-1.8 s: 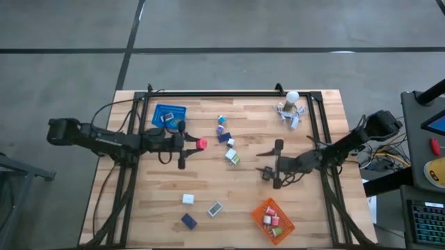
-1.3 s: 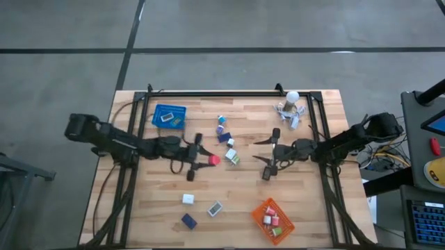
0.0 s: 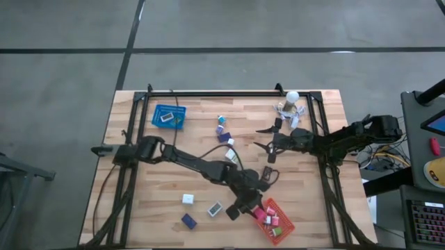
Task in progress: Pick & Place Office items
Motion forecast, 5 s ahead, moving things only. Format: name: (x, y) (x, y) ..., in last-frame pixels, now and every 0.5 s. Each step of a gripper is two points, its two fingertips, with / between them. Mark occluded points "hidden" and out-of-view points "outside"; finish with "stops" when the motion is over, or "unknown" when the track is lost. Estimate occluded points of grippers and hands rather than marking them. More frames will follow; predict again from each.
robot's left gripper: (263, 213)/(258, 218) (265, 217)/(259, 221) (263, 212)/(258, 217) (263, 212)/(258, 217) (263, 212)/(258, 217) (265, 211)/(256, 219) (265, 207)/(256, 216) (254, 180)/(248, 191) (222, 158)/(221, 170) (211, 152)/(211, 164) (209, 149)/(211, 160)
robot's right gripper: (253, 142)/(256, 132) (254, 141)/(256, 131) (254, 140)/(256, 130) (254, 140)/(256, 130) (254, 140)/(256, 130) (254, 140)/(256, 130) (254, 141)/(256, 131) (255, 148)/(256, 138) (256, 162)/(254, 152) (266, 169)/(263, 159) (272, 173)/(267, 163)

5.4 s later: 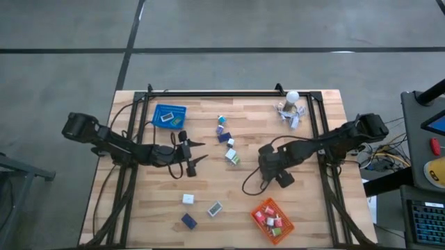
black ink pad: (267, 174) (267, 174) hidden hidden hidden hidden hidden hidden hidden (233, 139) (220, 130)
robot's left gripper: (206, 144)/(208, 155) (198, 141)/(200, 152) (194, 140)/(197, 151) (193, 140)/(196, 151) (193, 140)/(196, 151) (193, 140)/(196, 151) (193, 140)/(196, 151) (193, 140)/(196, 151) (193, 140)/(196, 151) (195, 138)/(198, 148) (197, 130)/(200, 138)
robot's right gripper: (271, 175)/(265, 166) (272, 174)/(266, 166) (266, 170)/(260, 160) (274, 176)/(265, 166) (269, 178)/(260, 168) (270, 179)/(262, 171) (268, 179)/(265, 175) (259, 170)/(256, 166) (245, 158)/(244, 153) (233, 139)/(233, 134) (222, 130)/(222, 126)

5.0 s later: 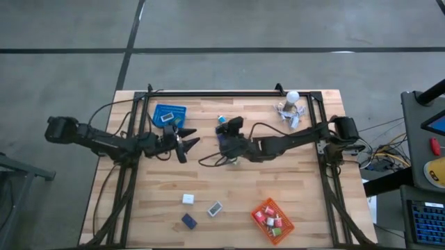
black ink pad: (220, 130) (208, 128) (204, 128) (204, 127) (204, 126) (204, 126) (205, 125) (197, 121) (190, 117) (179, 113) (173, 111)
robot's left gripper: (197, 130)/(200, 138) (202, 127)/(205, 134) (203, 126)/(207, 133) (204, 126)/(205, 130) (203, 126)/(204, 128) (203, 126)/(204, 128) (203, 126)/(204, 128) (199, 125)/(200, 127) (185, 119)/(186, 121) (176, 114)/(178, 115) (168, 114)/(170, 115)
robot's right gripper: (222, 130)/(222, 126) (211, 129)/(210, 125) (207, 128)/(207, 123) (207, 127)/(207, 123) (207, 127)/(207, 123) (207, 128)/(207, 122) (210, 132)/(210, 120) (215, 134)/(216, 122) (234, 133)/(238, 121) (251, 143)/(255, 131) (255, 146)/(260, 134)

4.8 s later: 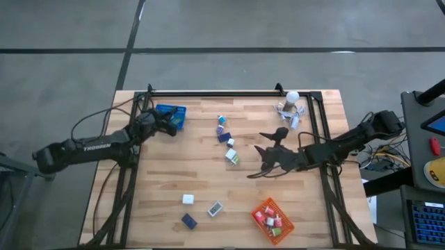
robot's left gripper: (170, 113)/(172, 114) (166, 115)/(168, 116) (167, 117)/(168, 117) (166, 117)/(169, 119) (167, 115)/(170, 117) (184, 119)/(187, 122) (203, 129)/(205, 132) (224, 137)/(224, 142) (223, 137)/(223, 143) (226, 137)/(226, 145) (226, 131)/(227, 144)

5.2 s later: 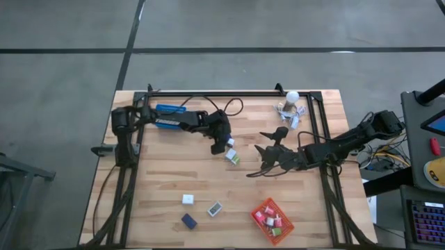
purple ink pad: (224, 138) hidden hidden (226, 136) (228, 134) (225, 128) (214, 111) (192, 104) (177, 103) (177, 106) hidden
robot's left gripper: (225, 131)/(226, 144) (225, 133)/(226, 145) (224, 138)/(225, 143) (225, 136)/(225, 142) (230, 131)/(230, 137) (228, 129)/(228, 136) (213, 104)/(218, 108) (193, 102)/(199, 104) (175, 102)/(180, 103) (177, 107)/(183, 108) (173, 107)/(178, 110)

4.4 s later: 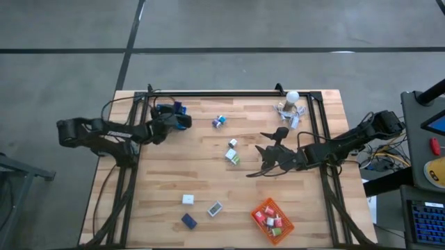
purple ink pad: (177, 106) hidden hidden hidden hidden hidden hidden (177, 118) stops
robot's left gripper: (177, 105)/(182, 107) (173, 107)/(179, 110) (174, 111)/(179, 113) (175, 114)/(180, 117) (176, 114)/(181, 117) (176, 113)/(182, 117) (176, 110)/(183, 114) (186, 126)/(190, 133) (189, 165)/(186, 174) (195, 175)/(195, 184) (205, 194)/(206, 203)

